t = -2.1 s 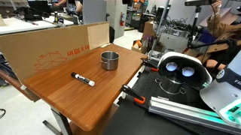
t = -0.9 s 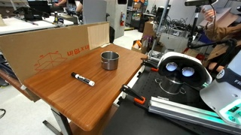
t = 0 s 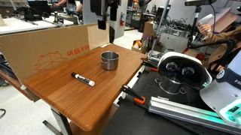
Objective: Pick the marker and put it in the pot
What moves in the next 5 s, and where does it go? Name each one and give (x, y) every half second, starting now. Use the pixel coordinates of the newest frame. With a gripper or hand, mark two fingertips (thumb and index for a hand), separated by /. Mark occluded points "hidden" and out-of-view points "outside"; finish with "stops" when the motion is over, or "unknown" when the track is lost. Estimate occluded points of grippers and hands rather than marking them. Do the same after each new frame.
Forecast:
black and white marker: (83, 79) (83, 79) (83, 79) (83, 79) (83, 79) (83, 79) (84, 79) (84, 77) (82, 76) (80, 75) (80, 59)
white VR controller: (205, 23) (202, 29) (199, 36) (199, 42) (201, 48) (202, 52) (203, 51) (203, 48) (203, 41) (204, 33) (204, 28)
human hand: (201, 25)/(207, 26) (199, 32)/(201, 34) (197, 40)/(196, 42) (199, 45)/(196, 47) (202, 50)/(198, 52) (204, 54)/(199, 56) (204, 53)/(199, 56) (203, 50)/(199, 53) (201, 43)/(200, 45) (199, 36)/(201, 38) (199, 31)/(200, 33)
gripper: (113, 20)/(103, 28) (103, 33)/(92, 42) (95, 45)/(82, 55) (91, 56)/(79, 66) (92, 65)/(80, 76) (92, 68)/(81, 79) (89, 73)/(80, 82) (85, 76)/(82, 79) (85, 76)/(82, 79) (79, 78)/(76, 81) (74, 58)/(70, 61)

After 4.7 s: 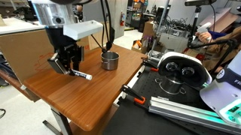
black and white marker: (79, 74) (81, 51) (85, 39) (91, 36) (99, 40) (105, 43) (106, 48) (106, 52) (106, 53) stops
white VR controller: (204, 30) (204, 26) (204, 27) (206, 31) (208, 34) (210, 38) (212, 40) (214, 41) (213, 40) (212, 38) (212, 35)
human hand: (198, 33)/(201, 35) (199, 29)/(199, 31) (200, 29)/(198, 31) (203, 32)/(199, 35) (206, 36)/(202, 39) (208, 40)/(204, 43) (211, 43)/(207, 46) (212, 44)/(208, 47) (211, 42)/(207, 45) (210, 39)/(206, 42) (208, 36)/(205, 39)
gripper: (77, 73)/(73, 76) (75, 50)/(71, 52) (80, 33)/(76, 34) (87, 33)/(84, 34) (96, 38)/(93, 40) (101, 39)/(98, 41) (103, 45)/(101, 47) (102, 49)/(99, 51) (103, 50)/(100, 53) (105, 48)/(97, 55) (104, 48)/(95, 56)

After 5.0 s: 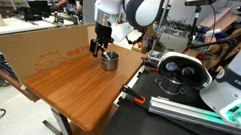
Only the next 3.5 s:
white VR controller: (212, 35) (213, 26) (211, 19) (209, 21) (209, 38) (211, 56) (215, 54) (217, 53)
human hand: (208, 36)/(205, 39) (209, 28)/(206, 30) (208, 22)/(206, 24) (206, 24)/(204, 26) (210, 40)/(206, 44) (216, 57)/(209, 61) (219, 56)/(213, 59) (221, 55)/(215, 58)
gripper: (104, 48)/(95, 56) (102, 43)/(91, 51) (102, 35)/(90, 42) (107, 31)/(95, 37) stops

